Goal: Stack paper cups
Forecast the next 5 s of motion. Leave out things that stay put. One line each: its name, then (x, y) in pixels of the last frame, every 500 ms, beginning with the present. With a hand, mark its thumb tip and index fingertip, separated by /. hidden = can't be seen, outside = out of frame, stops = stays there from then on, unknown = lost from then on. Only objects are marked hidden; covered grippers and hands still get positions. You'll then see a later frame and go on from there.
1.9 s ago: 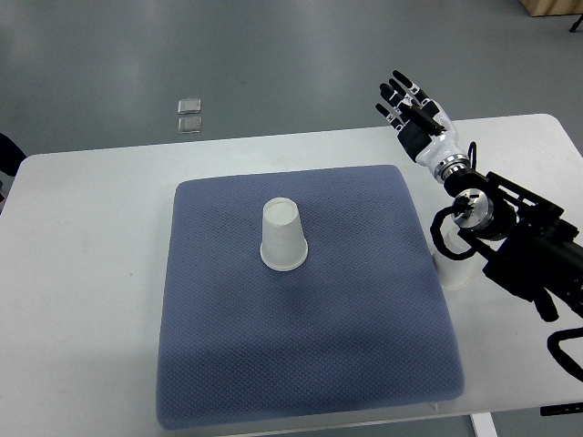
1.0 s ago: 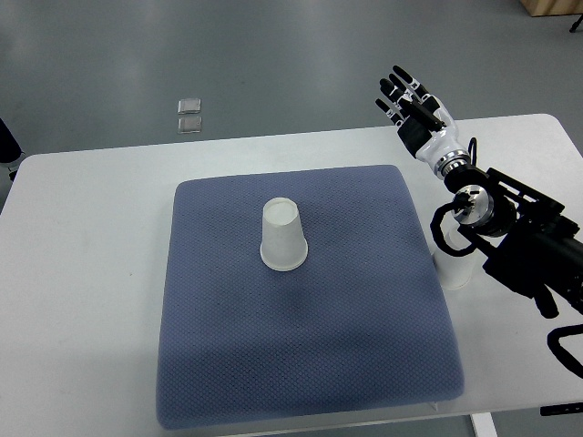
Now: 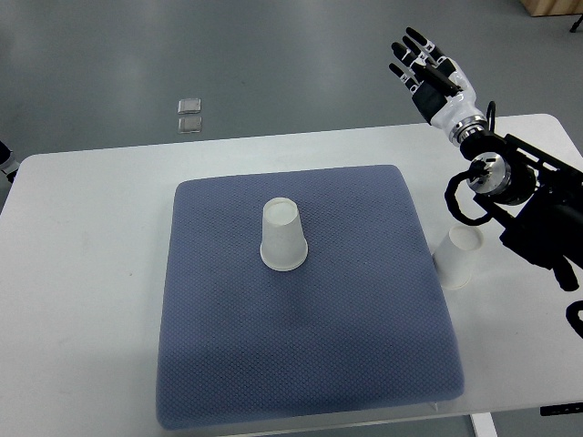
black and white robot hand: (413, 64)/(407, 29) (437, 70)/(423, 30) (469, 118)/(448, 79) (490, 187)/(459, 155) (491, 221)/(454, 194) (484, 237)/(446, 211) (473, 253)/(436, 227) (464, 267)/(428, 242) (460, 270)/(426, 245) (460, 271)/(427, 245) (456, 273)/(428, 251)

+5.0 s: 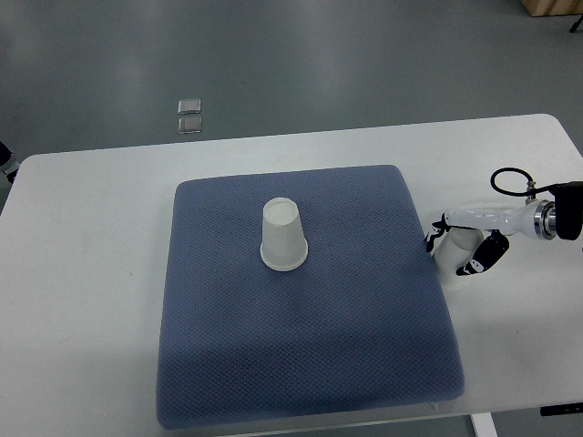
white paper cup: (457, 258) (457, 256) (453, 230) (414, 200) (374, 171) (330, 165) (298, 178) (281, 188) (277, 192) (281, 213) (283, 229)
black and white robot hand: (456, 273)/(428, 251) (451, 265)/(430, 248) (446, 240)/(425, 223) (407, 211)/(385, 194) (368, 181)/(344, 166) (325, 177)/(298, 162) (292, 190)/(265, 176) (275, 199)/(248, 186) (271, 205)/(244, 191) (278, 209)/(244, 190) (284, 204)/(245, 179)

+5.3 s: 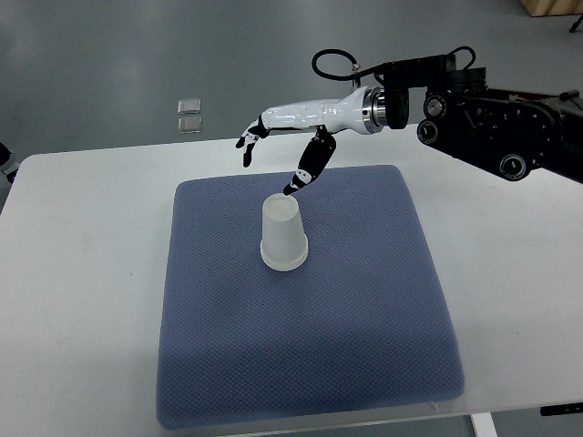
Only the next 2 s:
black and white robot hand: (284, 192)/(245, 167) (328, 127)/(308, 94) (370, 88)/(364, 54) (413, 90)/(407, 60) (415, 110)/(407, 80)

